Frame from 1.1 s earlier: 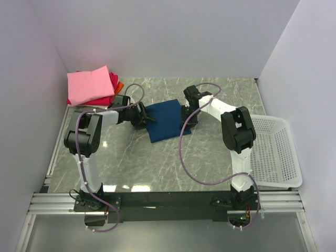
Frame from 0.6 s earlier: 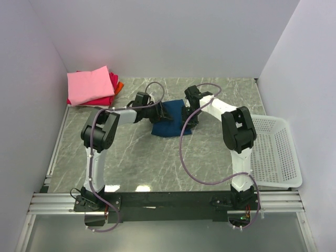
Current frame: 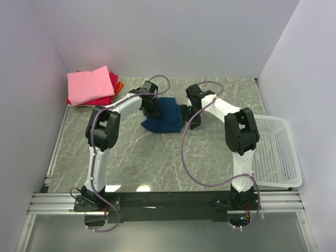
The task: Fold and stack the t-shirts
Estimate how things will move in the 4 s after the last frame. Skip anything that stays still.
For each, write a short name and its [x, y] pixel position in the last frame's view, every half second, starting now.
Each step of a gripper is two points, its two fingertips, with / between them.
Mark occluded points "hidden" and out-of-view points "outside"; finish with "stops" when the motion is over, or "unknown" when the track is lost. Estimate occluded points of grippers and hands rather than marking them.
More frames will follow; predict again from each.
folded dark blue t-shirt: [163, 115] [138, 106] [121, 93] [114, 81] [104, 75] [95, 77] [92, 87] stops
robot's left gripper: [156, 119]/[157, 118] [131, 103]/[132, 103] [117, 91]/[118, 91] [110, 80]/[111, 80] [100, 73]/[101, 73] [87, 75]/[95, 72] [69, 98]/[84, 90] [102, 95]/[119, 87] [128, 110]/[146, 106]
robot's right gripper: [182, 128]/[190, 128] [186, 125]/[195, 125] [185, 125]/[194, 126] [186, 128]/[195, 129] [186, 128]/[195, 128] [185, 127]/[194, 128] [186, 125]/[196, 126] [191, 119]/[201, 120] [201, 120]/[211, 122]

